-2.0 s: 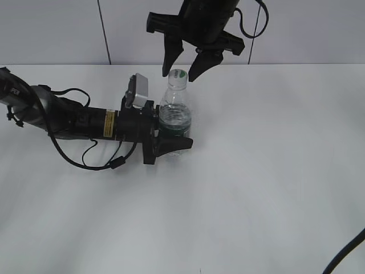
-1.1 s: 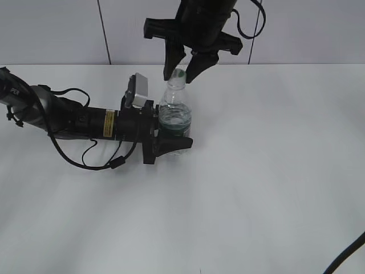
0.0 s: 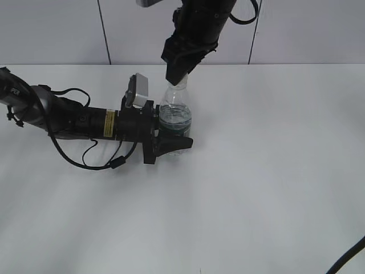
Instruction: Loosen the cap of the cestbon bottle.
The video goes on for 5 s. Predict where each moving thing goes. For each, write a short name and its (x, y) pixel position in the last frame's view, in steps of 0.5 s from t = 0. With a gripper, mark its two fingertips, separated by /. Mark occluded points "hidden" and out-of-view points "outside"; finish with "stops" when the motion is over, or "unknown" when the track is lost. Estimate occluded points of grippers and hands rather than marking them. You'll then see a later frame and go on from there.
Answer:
white and green bottle cap: (178, 76) hidden (178, 75) (178, 71) (179, 60) hidden (291, 75) (313, 111) (309, 117) (306, 124) (306, 125)
robot's right gripper: (175, 82)/(183, 73) (178, 83)/(180, 71) (179, 83)/(178, 70) (180, 81)/(178, 68) (185, 69)/(185, 56) (220, 51)/(228, 44) (282, 82)/(295, 80) (302, 116)/(315, 115) (299, 121)/(312, 121) (298, 126)/(311, 126) (298, 127)/(311, 127)

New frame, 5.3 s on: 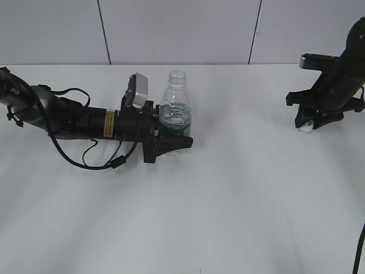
robot's left gripper: (191, 127)/(193, 141) (191, 127)/(193, 141) (190, 127)/(193, 141) (190, 127)/(193, 140) (190, 126)/(193, 139) (191, 121)/(195, 138) (188, 93)/(193, 109) (188, 62)/(194, 76) (152, 29)/(165, 35) (90, 33)/(110, 33) (66, 34)/(84, 30)
robot's right gripper: (298, 127)/(311, 127) (295, 128)/(314, 129) (297, 102)/(318, 104) (300, 94)/(321, 96) (300, 91)/(321, 92) (300, 90)/(321, 92) (301, 92)/(322, 94) (305, 83)/(327, 85) (318, 67)/(342, 68) (323, 75)/(347, 76) (333, 55)/(358, 56)

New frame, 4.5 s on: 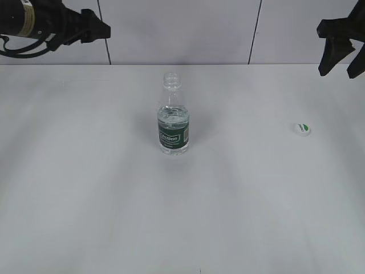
robot's left gripper: (88, 33)/(108, 32) (65, 34)/(83, 30) (65, 34)/(79, 30) (74, 37)/(86, 32) (75, 32)/(87, 27) (76, 32)/(88, 28) (77, 32)/(89, 27) (79, 33)/(90, 28) (64, 27)/(78, 23) (56, 27)/(76, 26) (66, 28)/(89, 30)
robot's right gripper: (323, 75)/(347, 76) (335, 52)/(360, 54) outside outside stops

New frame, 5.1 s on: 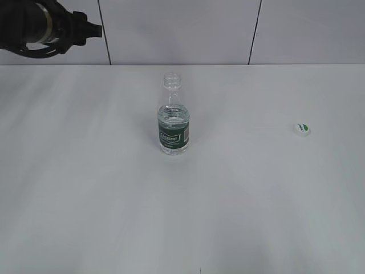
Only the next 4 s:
robot's left gripper: (62, 25)/(85, 28) (51, 23)/(77, 27) (21, 57)/(47, 59) outside/(16, 86) outside outside outside stops

